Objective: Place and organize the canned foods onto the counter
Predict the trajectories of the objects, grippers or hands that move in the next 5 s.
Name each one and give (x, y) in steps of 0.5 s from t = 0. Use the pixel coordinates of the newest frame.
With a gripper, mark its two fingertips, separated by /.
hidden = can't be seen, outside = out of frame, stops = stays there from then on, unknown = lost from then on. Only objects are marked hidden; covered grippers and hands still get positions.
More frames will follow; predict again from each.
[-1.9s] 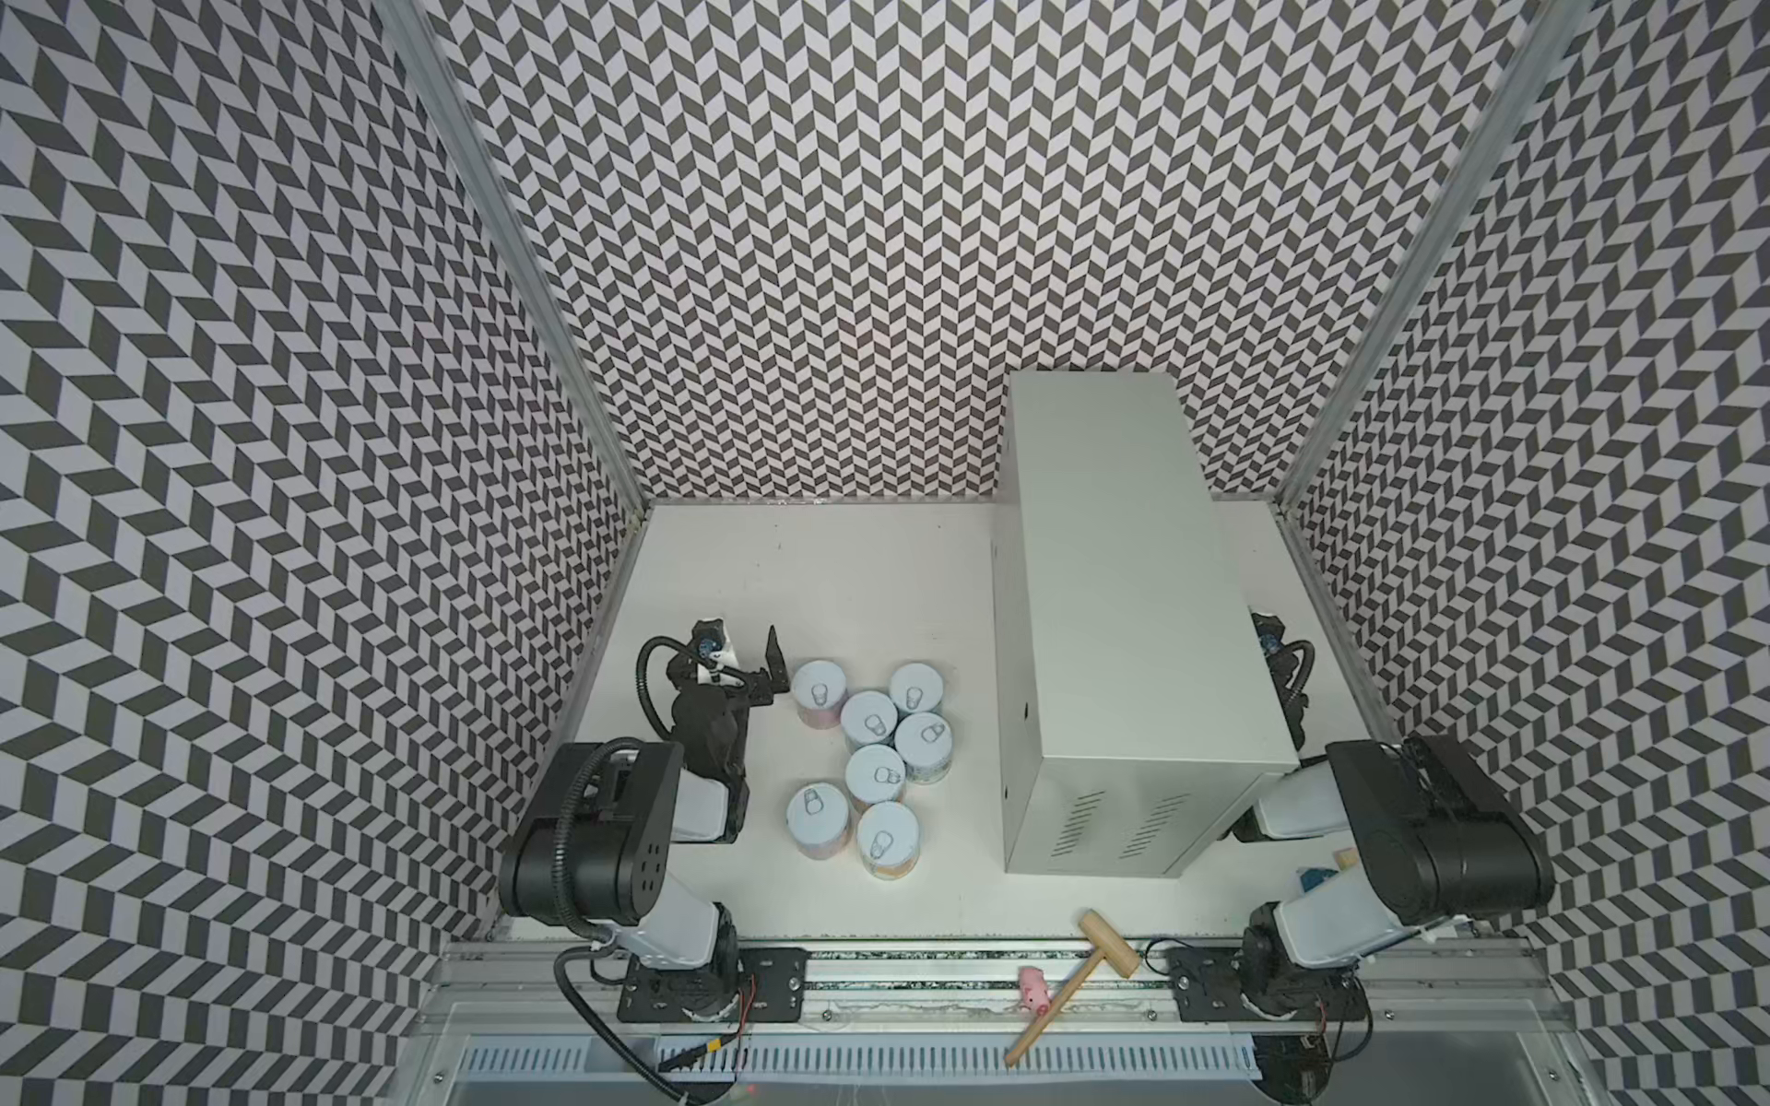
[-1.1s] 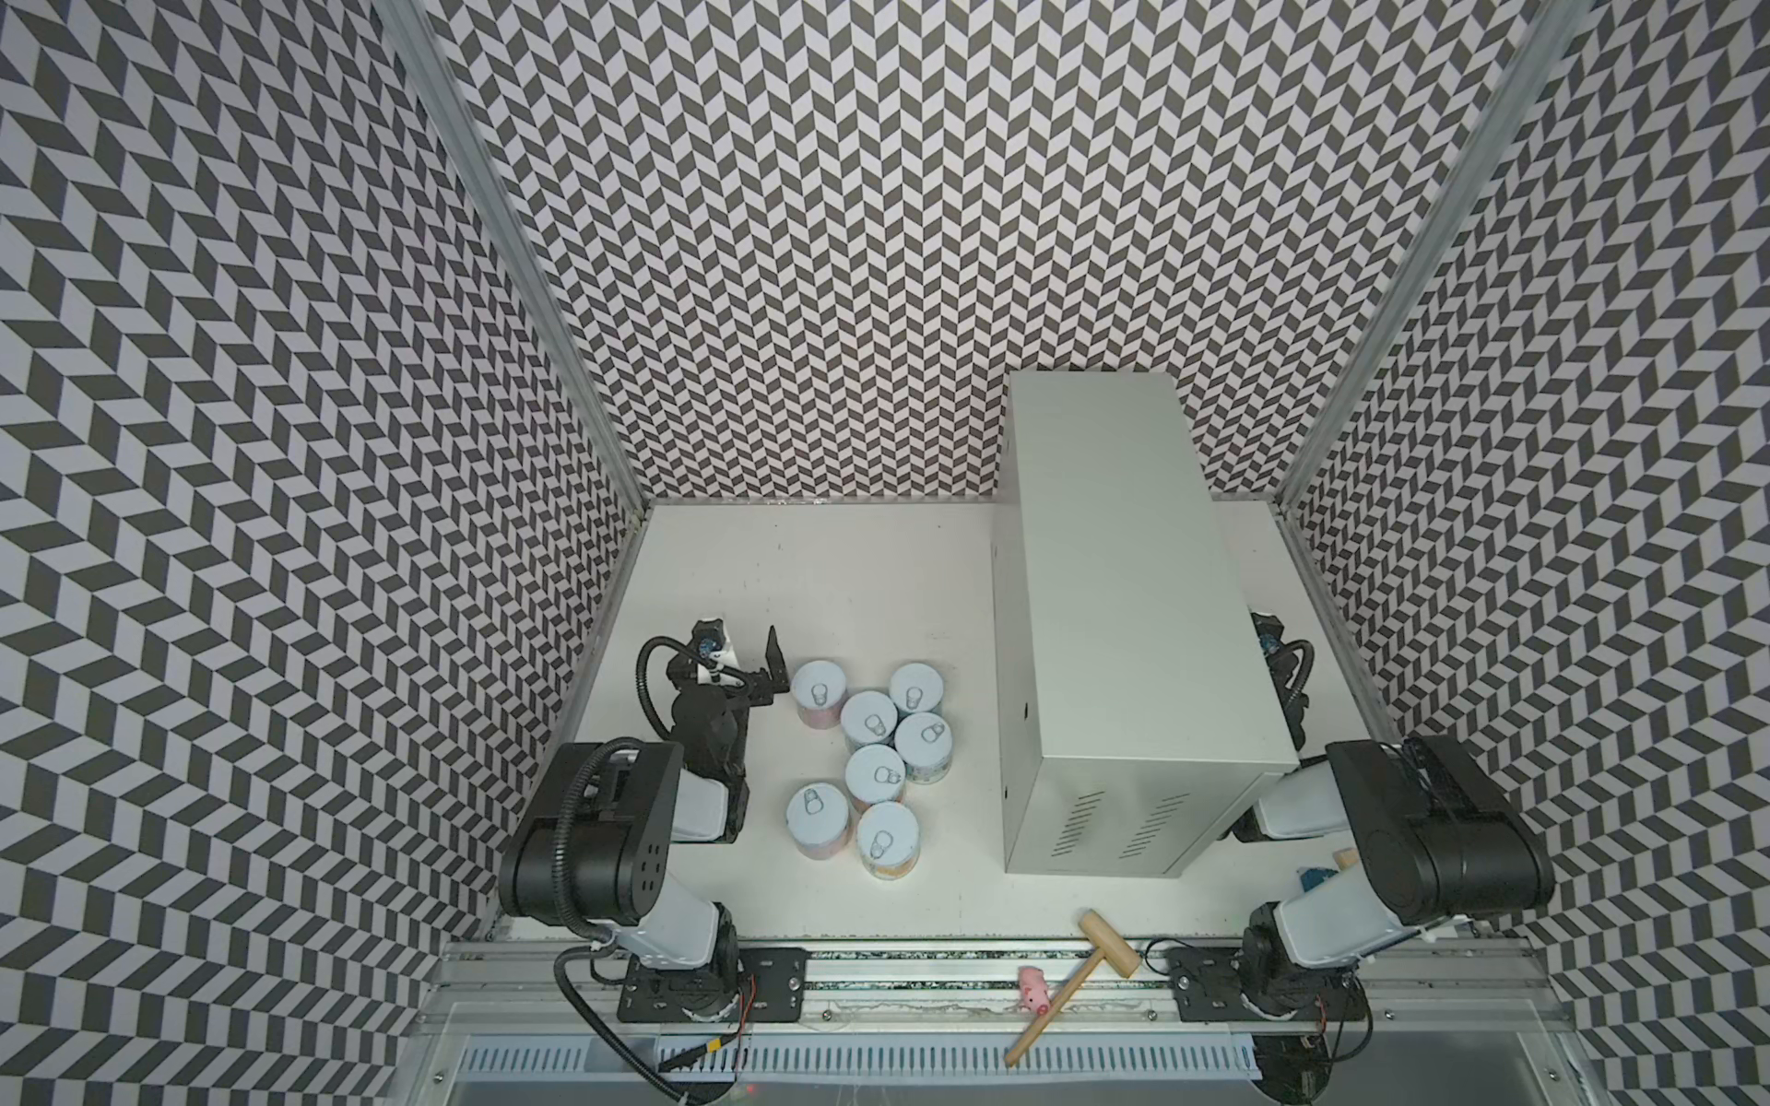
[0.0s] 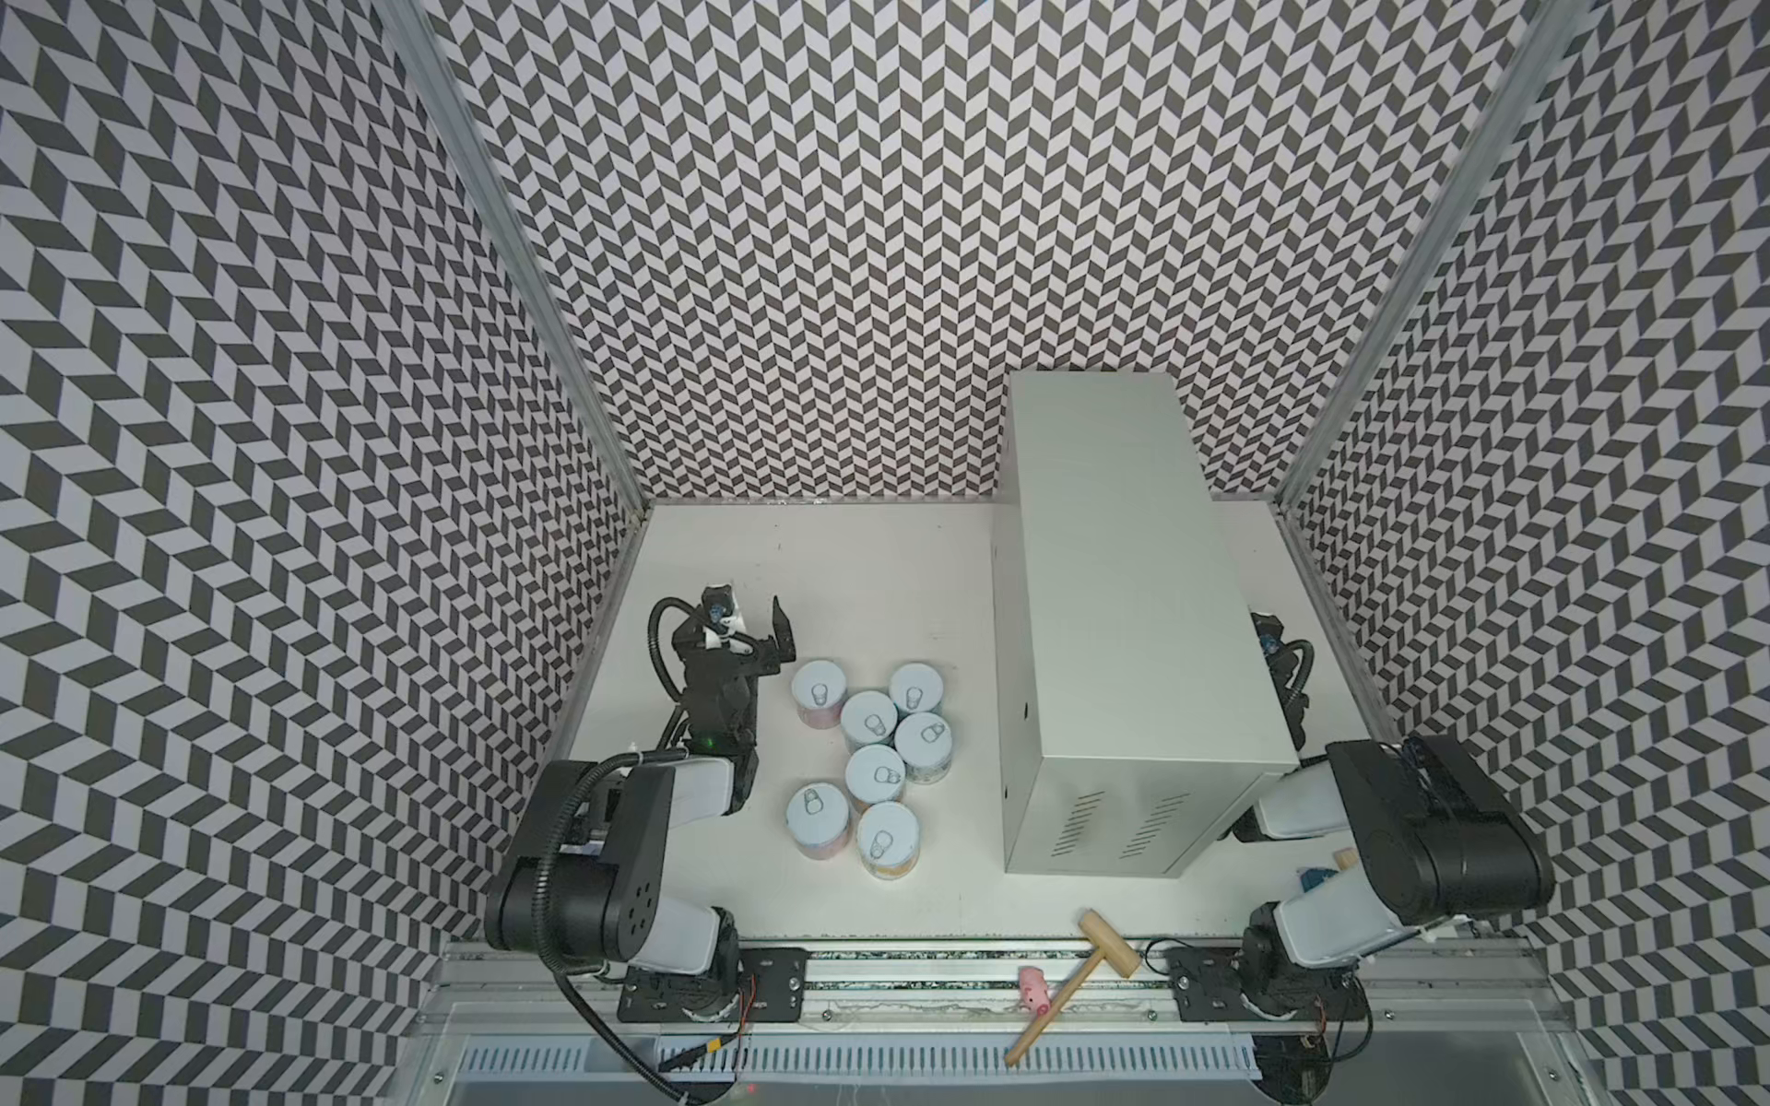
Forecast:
robot's left gripper: (705, 609)/(777, 602) (717, 580)/(785, 548) (753, 571)/(827, 549) (783, 634)/(855, 622) (799, 667)/(867, 656) (788, 690)/(857, 676) (765, 694)/(833, 676) (762, 696)/(829, 675) (767, 698)/(831, 677) (789, 677)/(855, 659) (777, 689)/(842, 676)
robot's right gripper: (1181, 615)/(1252, 622) (1181, 615)/(1252, 623) (1180, 617)/(1251, 623) (1210, 541)/(1282, 557) (1275, 440)/(1364, 456) (1126, 422)/(1217, 406) (924, 600)/(989, 531) (855, 799)/(900, 699) (875, 850)/(908, 751) (864, 877)/(891, 779) (865, 865)/(896, 769)

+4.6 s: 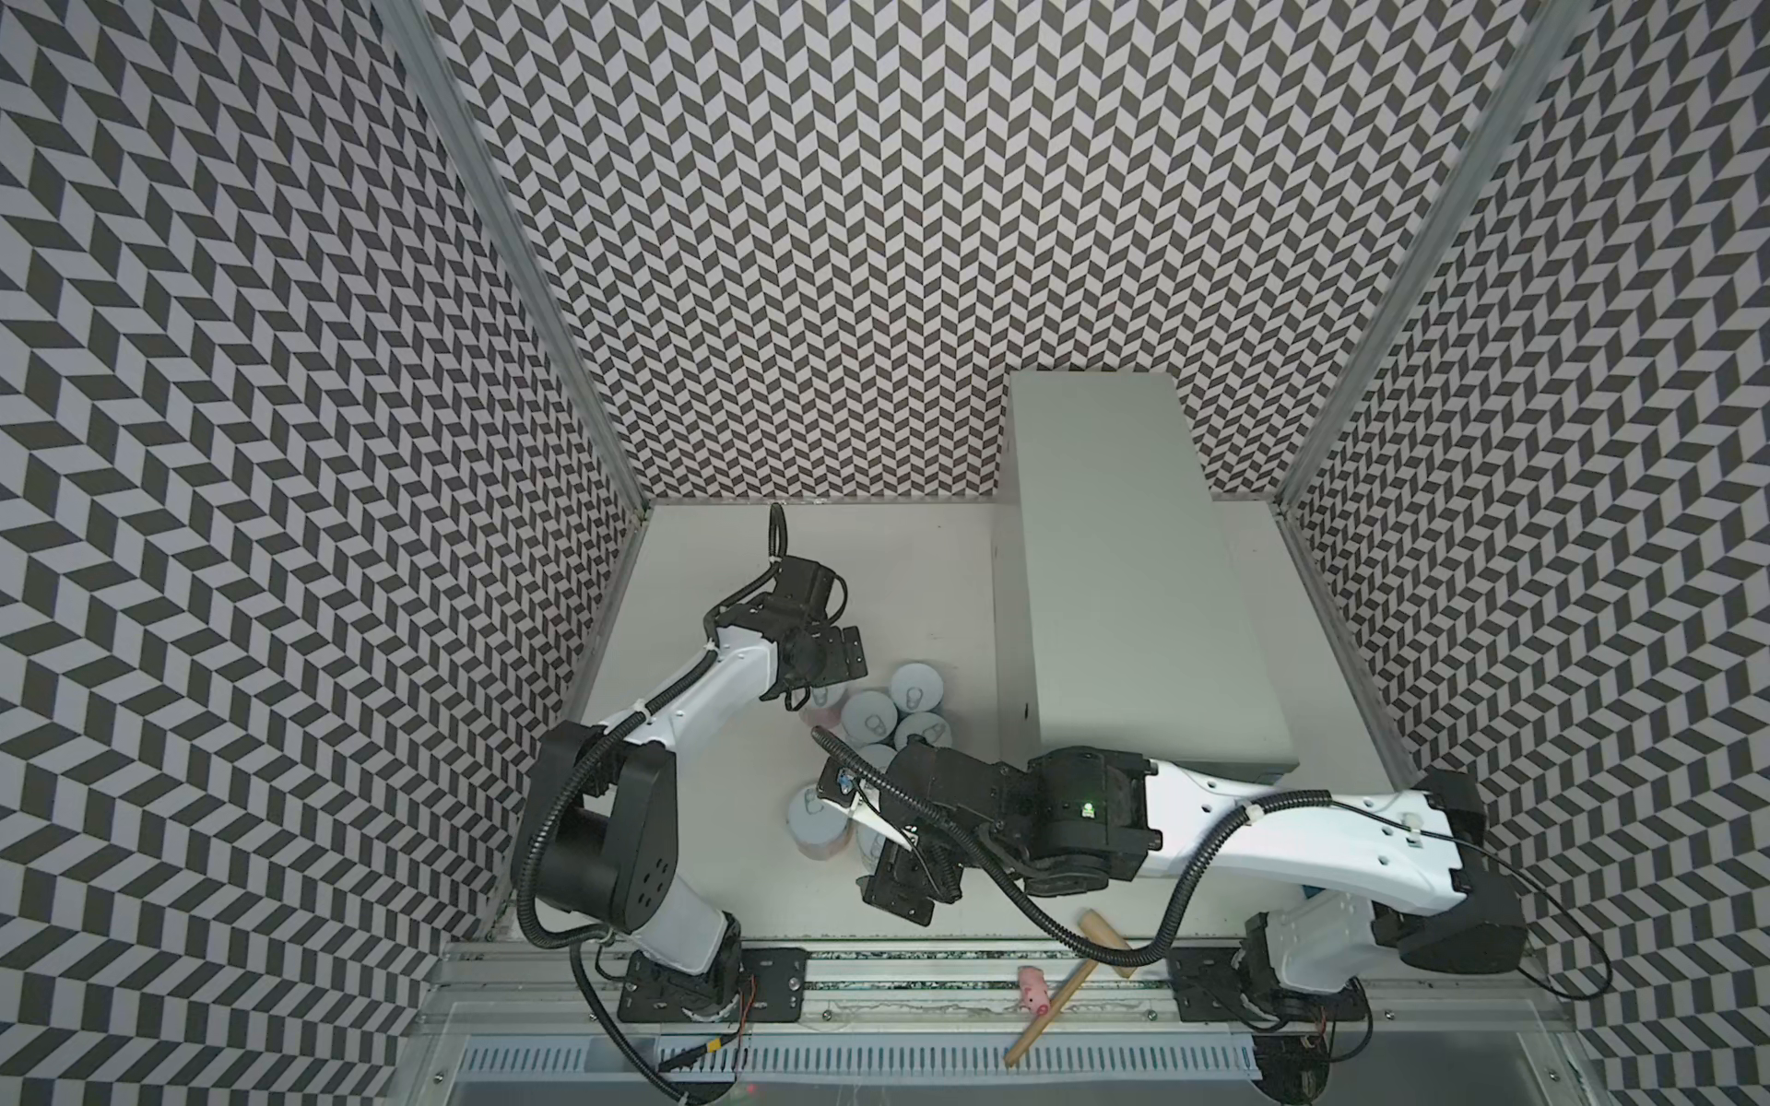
pink pull-tab can: (819, 691) (819, 691) (819, 691) (815, 688) (798, 675) (783, 659) (776, 643) (783, 648) stops
robot's left gripper: (787, 679)/(853, 663) (777, 689)/(841, 677) (779, 701)/(837, 689) (780, 701)/(831, 691) (757, 668)/(810, 656) (748, 662)/(803, 650) (735, 634)/(794, 624) (750, 640)/(806, 635) (765, 643)/(821, 640) (772, 641)/(827, 640) (785, 640)/(838, 641)
robot's right gripper: (862, 879)/(890, 780) (867, 863)/(898, 767) (857, 852)/(892, 761) (850, 850)/(885, 760) (834, 860)/(863, 766) (811, 830)/(846, 737) (793, 780)/(838, 696) (776, 728)/(826, 650) (767, 701)/(821, 630) (775, 678)/(825, 622) (775, 665)/(824, 614)

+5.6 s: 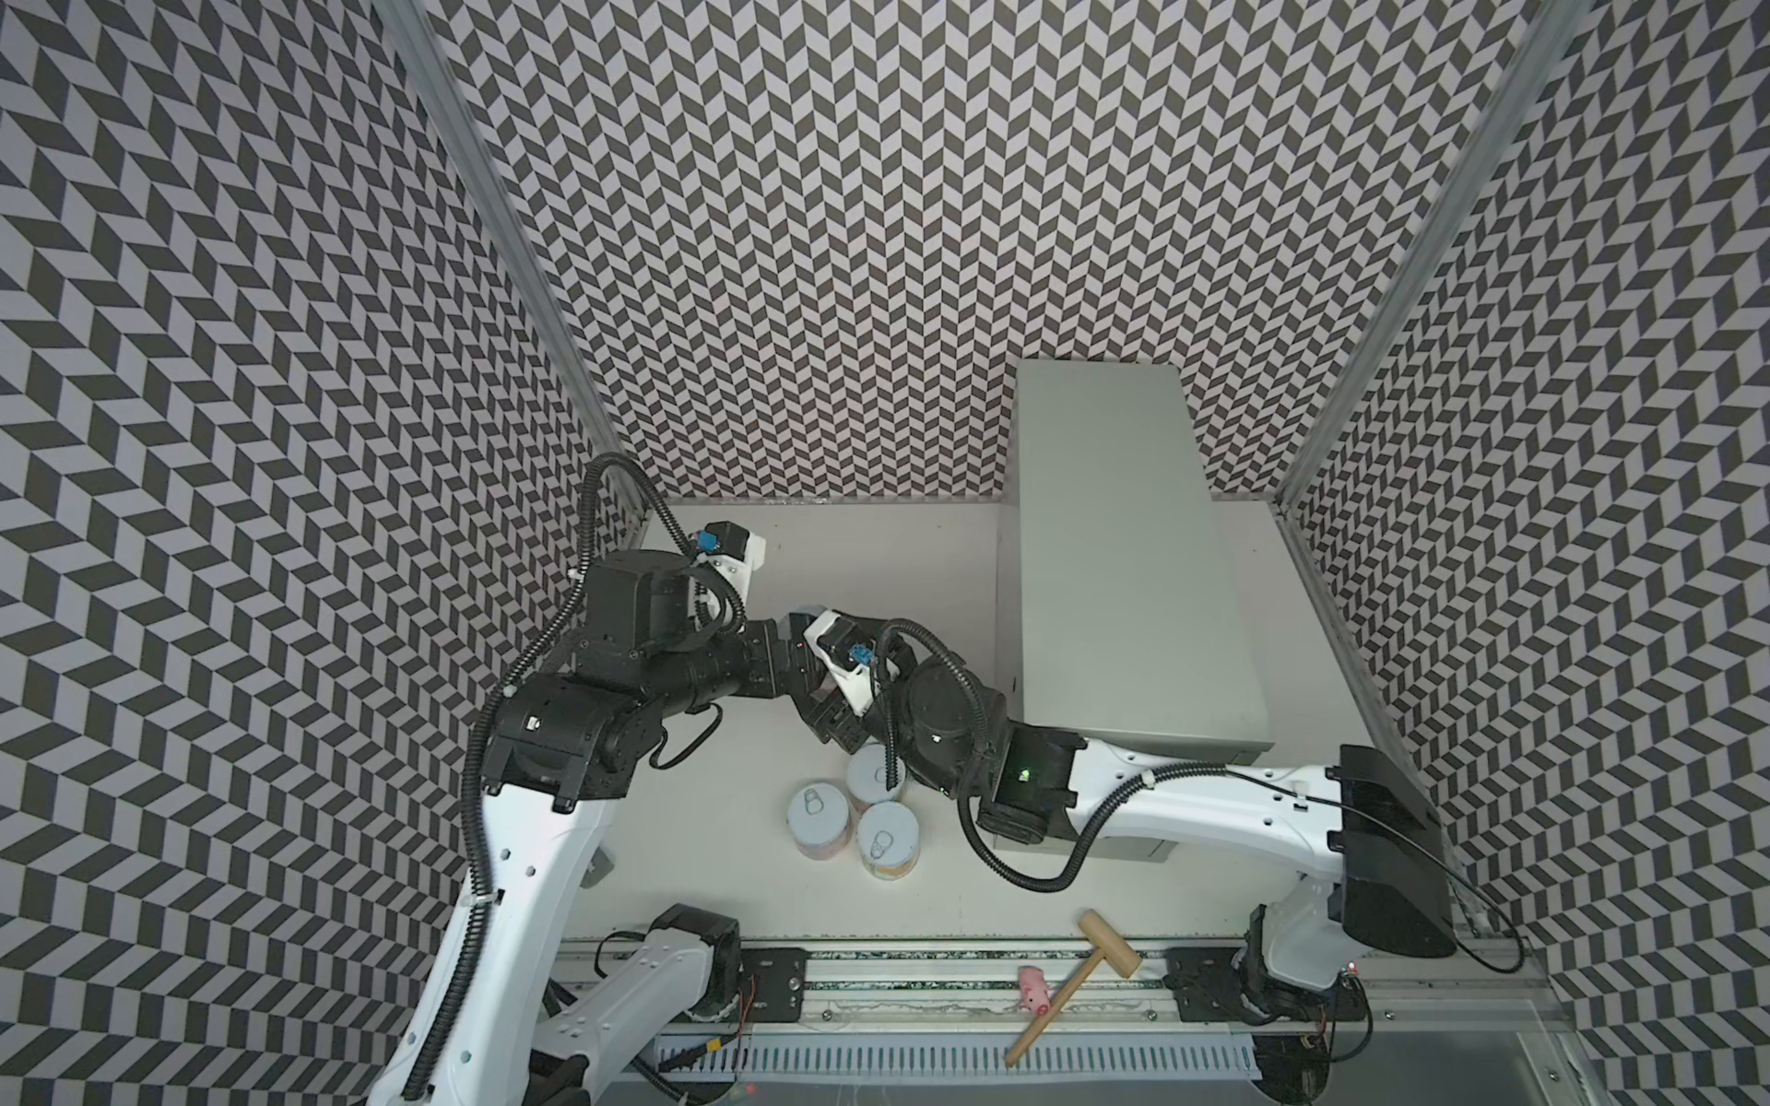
pink pull-tab can: (796, 653) (824, 656) (862, 601) (997, 467) (1116, 399) (1110, 405) (1114, 404) (1127, 394) (1140, 384) stops
robot's left gripper: (778, 634)/(848, 635) (731, 560)/(813, 566) (694, 567)/(783, 560) (732, 589)/(814, 589) (775, 613)/(847, 625) (799, 607)/(865, 626) (809, 605)/(875, 625) (808, 610)/(873, 631) (819, 615)/(883, 632) (825, 617)/(889, 633) (827, 603)/(893, 616)
robot's right gripper: (782, 665)/(830, 614) (791, 686)/(834, 633) (811, 645)/(859, 583) (976, 446)/(1032, 410) (1102, 397)/(1145, 378) (1080, 403)/(1121, 380) (1084, 410)/(1133, 382) (1093, 394)/(1136, 374) (1119, 369)/(1164, 356) (1125, 368)/(1178, 354) (1150, 414)/(1216, 406)

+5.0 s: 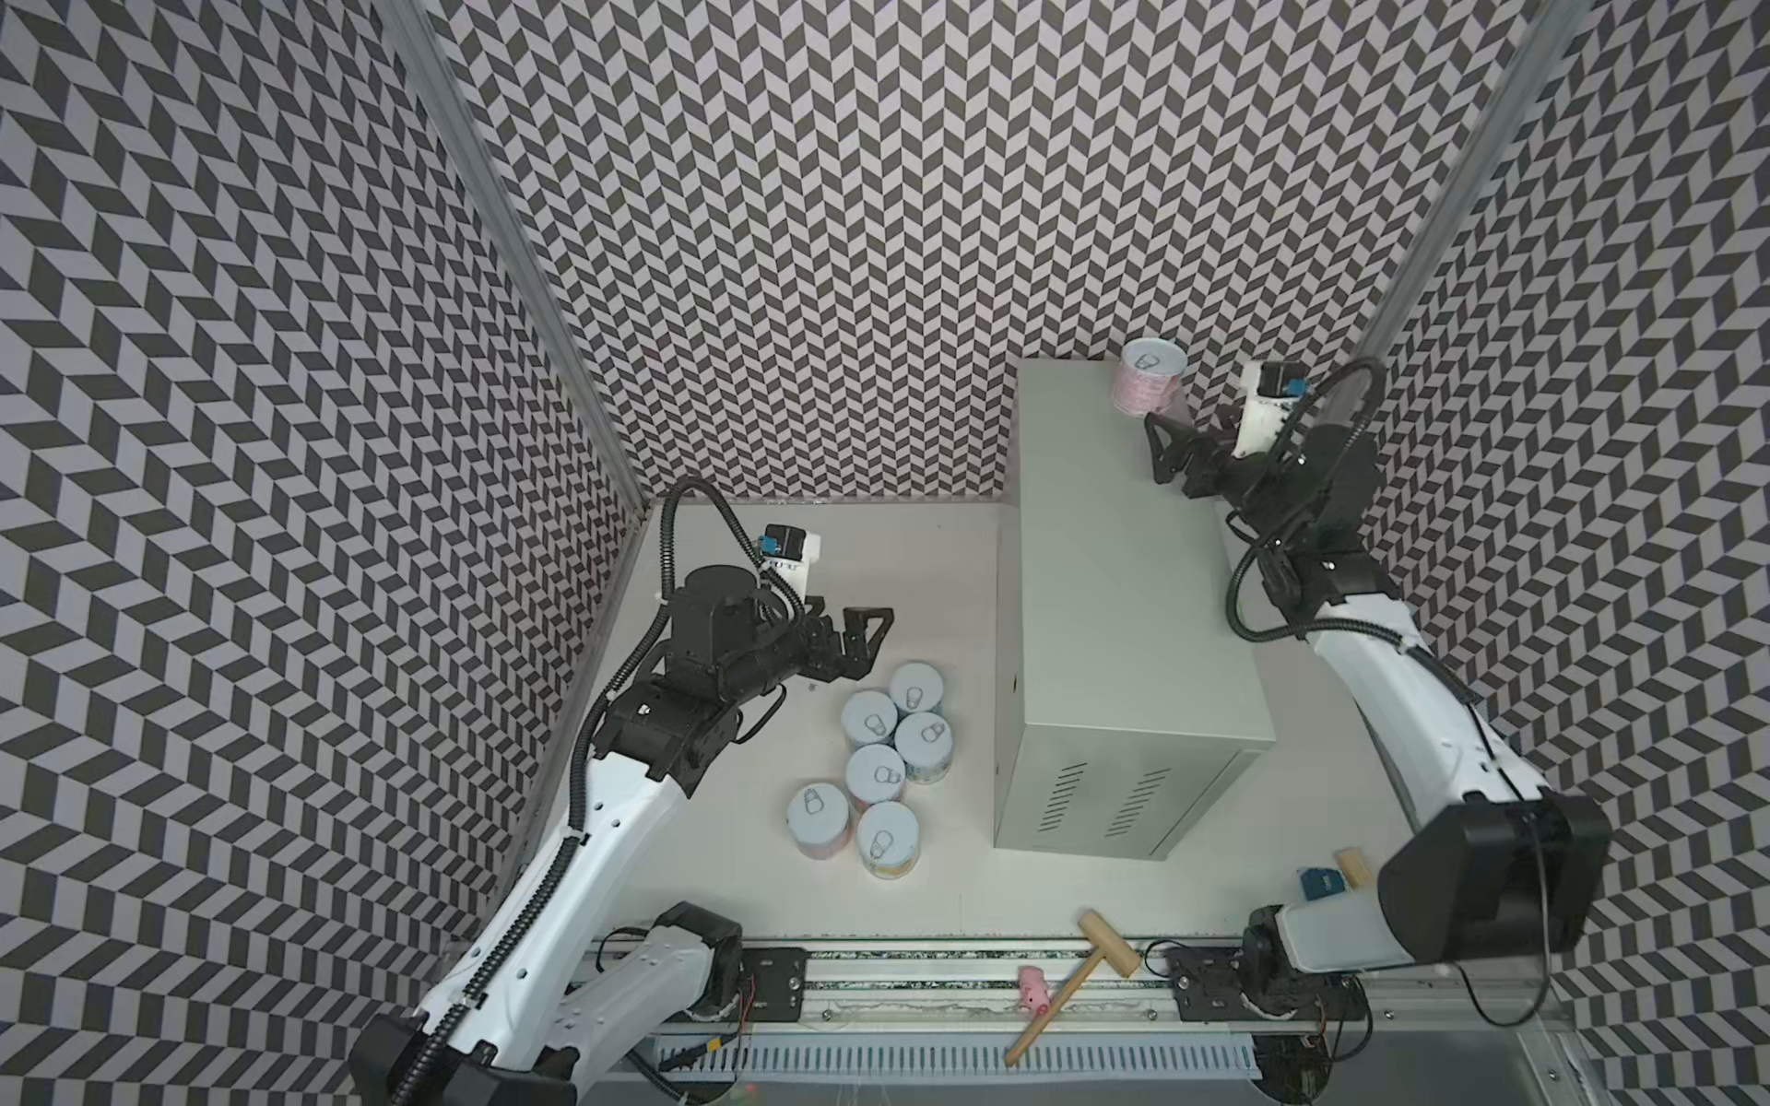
robot's left gripper: (827, 603)/(893, 616) (821, 599)/(889, 600) (803, 667)/(872, 661) (764, 724)/(832, 692) (765, 803)/(837, 774) (777, 831)/(854, 820) (772, 833)/(849, 820) (787, 826)/(846, 815) (789, 826)/(848, 815) (785, 784)/(841, 773) (773, 684)/(831, 679)
robot's right gripper: (1150, 414)/(1216, 406) (1128, 483)/(1196, 466) (1002, 512)/(1071, 463) (914, 644)/(961, 562) (888, 685)/(925, 596) (885, 692)/(920, 605) (890, 689)/(927, 600) stops

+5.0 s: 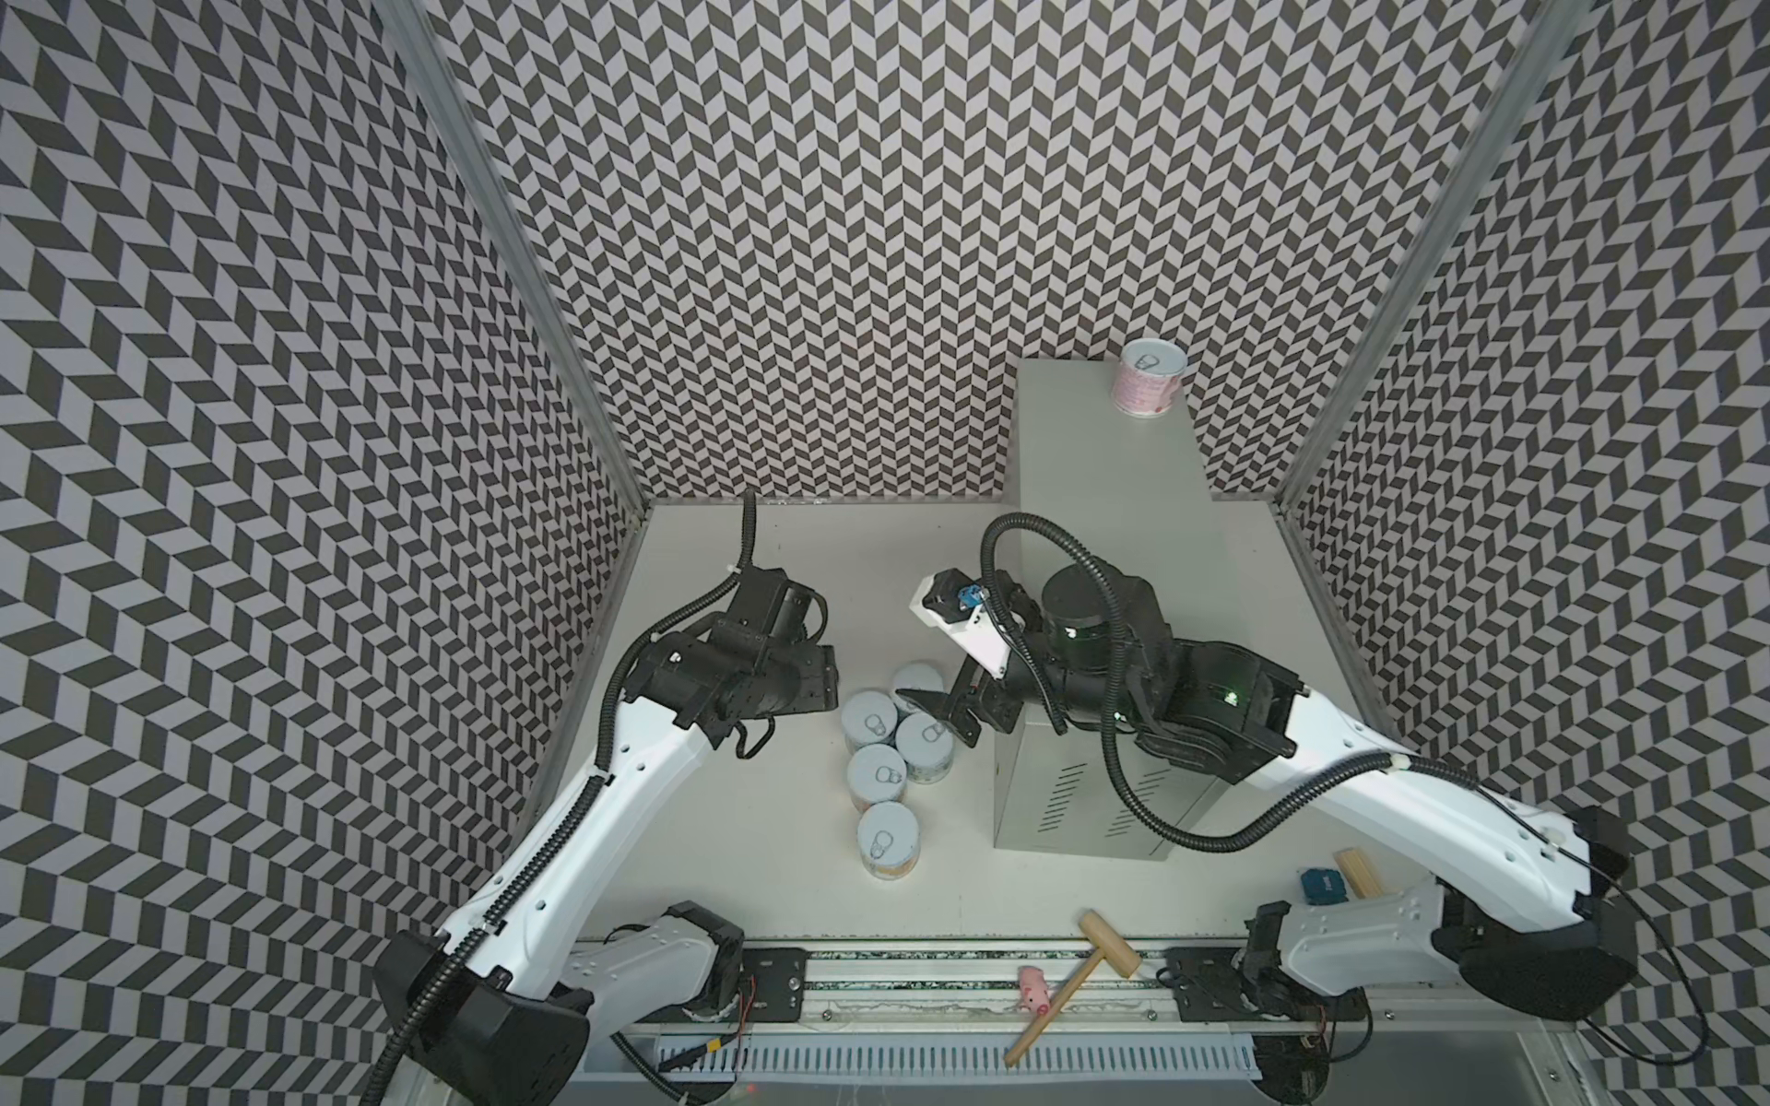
robot's left gripper: (773, 684)/(831, 679) (831, 714)/(885, 723) (859, 711)/(920, 726) (863, 707)/(933, 716) (857, 697)/(927, 705) (842, 709)/(913, 712) (856, 715)/(927, 724) (859, 709)/(911, 715) (870, 644)/(932, 656) (866, 719)/(935, 732) (866, 717)/(934, 727)
robot's right gripper: (901, 688)/(940, 600) (949, 666)/(997, 575) (960, 669)/(1009, 578) (959, 669)/(1008, 578) (948, 669)/(997, 579) (948, 669)/(995, 579) (945, 670)/(992, 580) (942, 674)/(988, 584) stops

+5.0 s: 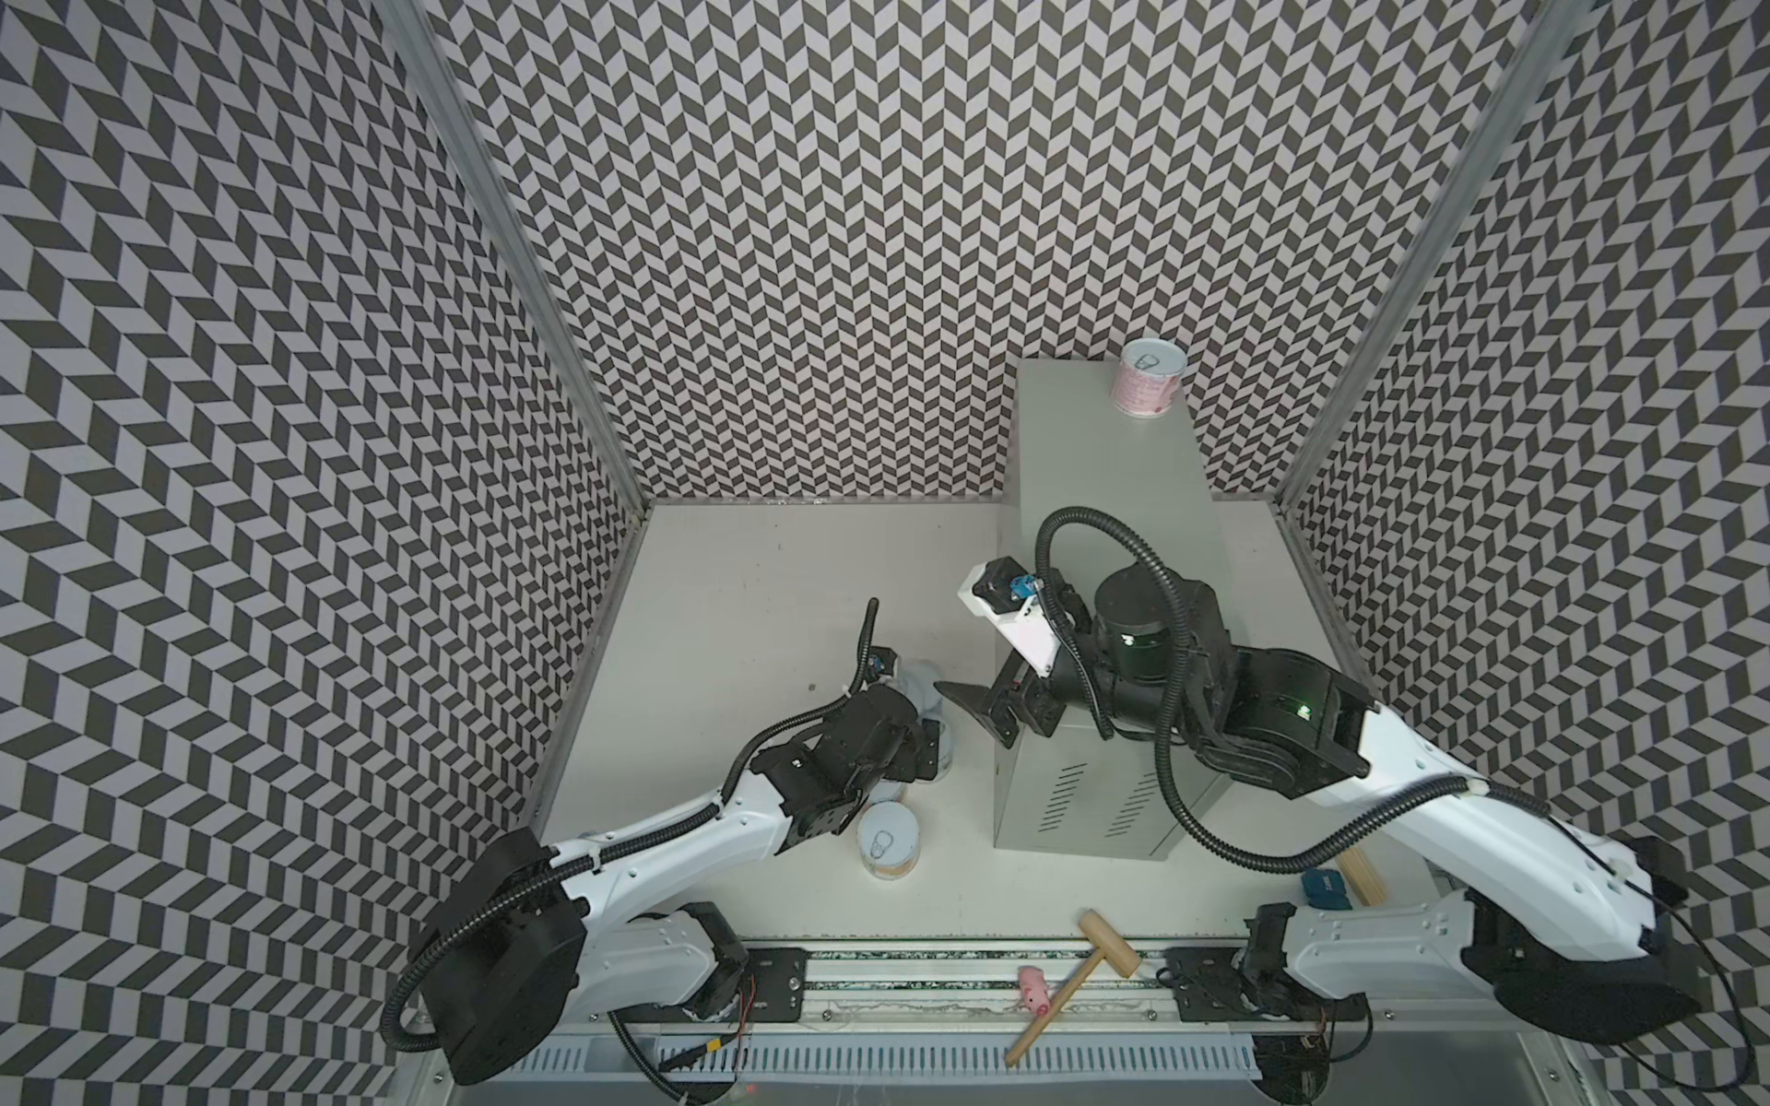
pale pull-tab can: (899, 722) (902, 716) (894, 686) (896, 624) (946, 577) (1038, 533) (1099, 539) (1102, 538) (1094, 523) (1075, 484) (1073, 462)
robot's left gripper: (866, 717)/(934, 727) (878, 705)/(934, 714) (874, 682)/(928, 690) (859, 620)/(916, 635) (916, 560)/(972, 593) (1012, 510)/(1067, 550) (1064, 520)/(1118, 566) (1071, 505)/(1141, 568) (1065, 486)/(1124, 533) (1066, 420)/(1122, 461) (1058, 404)/(1122, 455)
robot's right gripper: (940, 681)/(988, 597) (957, 699)/(1006, 620) (960, 701)/(1008, 620) (952, 703)/(998, 622) (1042, 643)/(1113, 579) (1145, 642)/(1229, 615) (1171, 658)/(1256, 628) (1160, 669)/(1242, 632) (1146, 680)/(1226, 640) stops

